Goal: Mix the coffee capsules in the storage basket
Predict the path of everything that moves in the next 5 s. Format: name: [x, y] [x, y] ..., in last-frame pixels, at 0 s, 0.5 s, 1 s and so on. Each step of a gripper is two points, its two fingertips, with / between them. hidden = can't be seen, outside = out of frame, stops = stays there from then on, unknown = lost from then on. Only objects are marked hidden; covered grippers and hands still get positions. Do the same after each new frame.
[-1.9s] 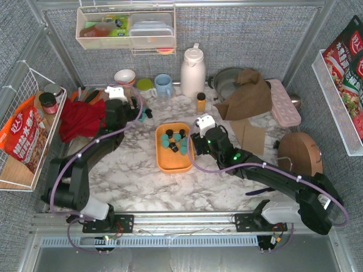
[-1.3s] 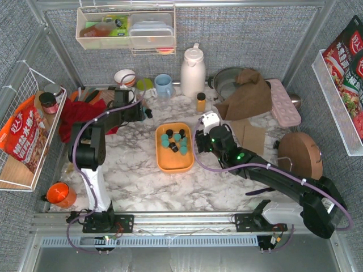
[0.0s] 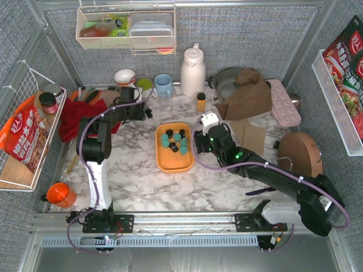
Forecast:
teal coffee capsule: hidden hidden [147, 113] [158, 122] [169, 132] [168, 137] [166, 137] [165, 137] [172, 137] hidden hidden
robot's left gripper: [138, 117]/[146, 118] [139, 120]/[144, 121] [142, 116]/[147, 118] [156, 128]/[160, 133] [169, 131]/[172, 137] [174, 134]/[176, 141] [174, 135]/[177, 141] [174, 134]/[177, 140] [167, 123]/[177, 143] [133, 114]/[154, 121] [111, 116]/[133, 115]
robot's right gripper: [195, 140]/[207, 134] [195, 140]/[206, 134] [194, 138]/[206, 132] [188, 133]/[200, 128] [179, 134]/[191, 129] [170, 133]/[183, 128] [170, 135]/[179, 132] [171, 136]/[177, 134] [175, 134]/[182, 132] [174, 145]/[181, 141] [164, 154]/[170, 149]

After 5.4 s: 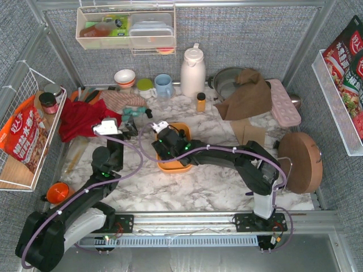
black coffee capsule: [149, 113] [149, 113] [149, 113] [149, 113] [149, 113] hidden hidden hidden hidden hidden [170, 145]
robot's left gripper: [109, 116]/[131, 114] [111, 117]/[133, 115] [117, 113]/[137, 109] [131, 113]/[145, 109] [140, 117]/[151, 114] [144, 113]/[153, 111] [144, 115]/[151, 113] [144, 113]/[149, 112] [145, 112]/[151, 113] [165, 133]/[170, 137] [171, 142]/[175, 148]
robot's right gripper: [161, 154]/[172, 146] [168, 144]/[182, 135] [189, 138]/[207, 128] [200, 140]/[219, 131] [200, 139]/[219, 130] [200, 139]/[219, 131] [200, 139]/[219, 131] [200, 140]/[219, 131] [198, 140]/[216, 132] [183, 135]/[200, 127] [169, 144]/[183, 138]

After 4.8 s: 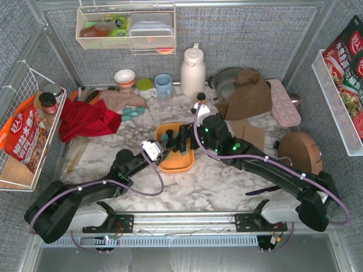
black coffee capsule: [171, 143] [169, 147] [169, 148] hidden hidden hidden [178, 158] stops
robot's left gripper: [171, 140]/[175, 146] [172, 144]/[176, 150] [170, 143]/[175, 150] [158, 138]/[173, 153] [127, 138]/[147, 139] [120, 140]/[140, 137] [121, 136]/[141, 132] [120, 123]/[139, 115] [121, 115]/[133, 103] [122, 124]/[126, 111] [124, 125]/[126, 112]
robot's right gripper: [173, 141]/[187, 134] [166, 145]/[178, 140] [167, 146]/[172, 143] [172, 144]/[178, 142] [175, 158]/[181, 154] [171, 158]/[179, 151] [173, 150]/[190, 138] [200, 139]/[220, 132] stops

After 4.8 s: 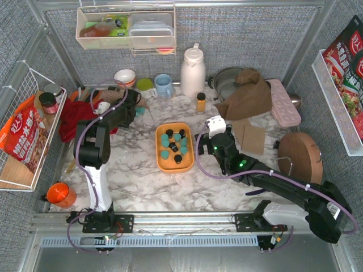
teal coffee capsule: hidden hidden hidden hidden hidden hidden [154, 135] [163, 151] hidden hidden hidden
robot's left gripper: [123, 126]/[126, 113] [125, 125]/[126, 113] [125, 125]/[126, 114] [124, 126]/[125, 120] [123, 127]/[126, 122] [136, 118]/[141, 116] [153, 134]/[158, 137] [166, 149]/[171, 155] [168, 149]/[173, 154] [167, 148]/[175, 159] [142, 139]/[160, 144]
robot's right gripper: [200, 139]/[219, 133] [200, 140]/[219, 133] [200, 140]/[219, 134] [200, 140]/[219, 134] [199, 141]/[218, 134] [197, 141]/[217, 134] [192, 141]/[210, 134] [169, 146]/[185, 139] [165, 151]/[175, 146] [169, 153]/[173, 151] [179, 156]/[186, 153]

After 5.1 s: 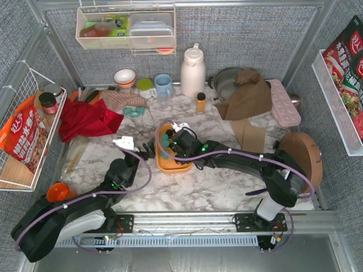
teal coffee capsule: [134, 114] hidden [134, 114] [134, 114] [134, 116] hidden hidden hidden [168, 160] stops
robot's left gripper: [135, 136]/[154, 138] [123, 121]/[139, 114] [123, 113]/[135, 108] [126, 116]/[137, 111] [130, 115]/[136, 113] [133, 115]/[140, 113] [163, 131]/[170, 132] [173, 150]/[179, 152] [168, 143]/[179, 146] [135, 121]/[149, 119] [131, 112]/[143, 108]
robot's right gripper: [181, 157]/[187, 154] [179, 155]/[192, 149] [188, 153]/[200, 147] [189, 153]/[201, 146] [190, 152]/[202, 146] [191, 152]/[204, 146] [196, 150]/[208, 146] [198, 150]/[211, 146] [197, 149]/[213, 145] stops

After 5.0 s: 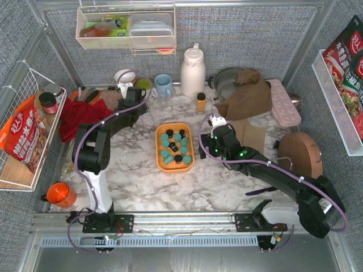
robot's left gripper: [131, 112]/[143, 108] [134, 109]/[145, 105] [134, 110]/[143, 107] [134, 114]/[142, 111] [146, 117]/[155, 116] [165, 140]/[173, 143] [167, 141]/[179, 145] [145, 128]/[161, 127] [121, 120]/[135, 115] [121, 112]/[134, 109] [122, 112]/[133, 109]

